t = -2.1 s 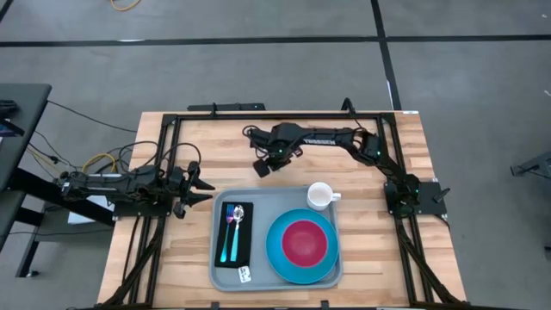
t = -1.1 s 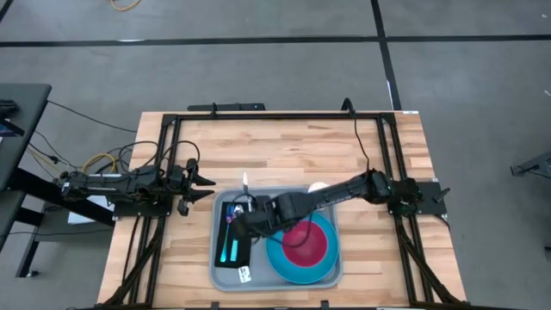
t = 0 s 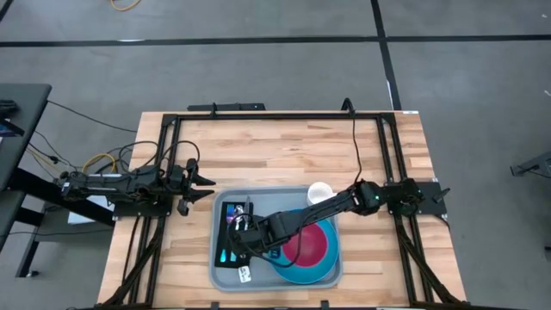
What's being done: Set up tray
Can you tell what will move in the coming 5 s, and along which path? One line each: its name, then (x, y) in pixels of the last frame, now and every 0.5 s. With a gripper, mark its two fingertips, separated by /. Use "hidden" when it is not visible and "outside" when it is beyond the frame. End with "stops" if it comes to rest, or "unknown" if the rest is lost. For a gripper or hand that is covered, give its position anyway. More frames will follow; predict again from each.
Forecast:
robot's right gripper: (242, 251)/(244, 251) (243, 254)/(245, 255) (238, 250)/(242, 250) (240, 252)/(243, 252) (231, 238)/(234, 238) (225, 239)/(227, 237) (227, 224)/(229, 221) (249, 195)/(249, 190) (322, 175)/(321, 170) (371, 176)/(369, 172) (398, 172)/(396, 168)

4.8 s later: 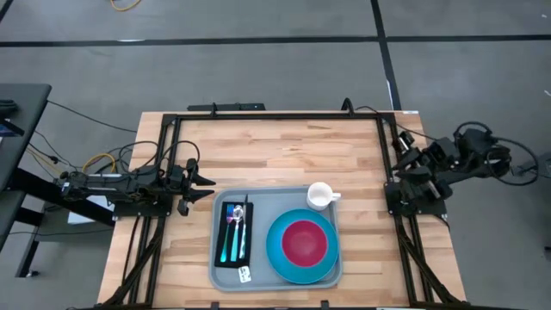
robot's right gripper: (392, 174)/(389, 170) (394, 175)/(392, 171) (383, 179)/(381, 175) (368, 185)/(367, 182) (348, 197)/(347, 194) stops

